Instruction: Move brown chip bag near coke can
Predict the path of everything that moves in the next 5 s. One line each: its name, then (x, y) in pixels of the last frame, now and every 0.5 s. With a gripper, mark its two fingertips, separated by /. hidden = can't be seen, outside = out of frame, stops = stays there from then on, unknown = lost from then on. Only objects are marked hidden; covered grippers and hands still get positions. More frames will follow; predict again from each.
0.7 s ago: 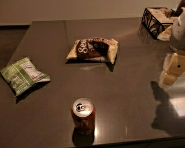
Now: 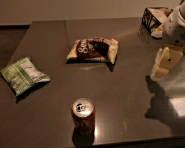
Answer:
brown chip bag: (94, 51) (94, 51) (94, 51) (94, 50) (94, 50) (95, 50) (98, 51) (101, 51) (101, 52) (101, 59) (98, 73)
robot gripper: (154, 79)/(152, 34) (135, 71)/(137, 35) (116, 63)/(122, 35) (112, 61)/(117, 39) (107, 60)/(112, 42) (105, 57)/(108, 45) (108, 52)/(109, 45) (111, 48)/(111, 44) (113, 49)/(114, 45) (114, 58)/(114, 54) (111, 72)/(112, 68)

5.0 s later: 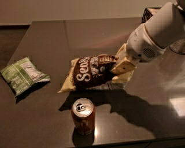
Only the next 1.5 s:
brown chip bag: (98, 73) (97, 81) (97, 89) (98, 94)
robot gripper: (111, 72)/(112, 68) (110, 80)/(111, 75) (110, 89)/(110, 72) (109, 96)/(109, 68)

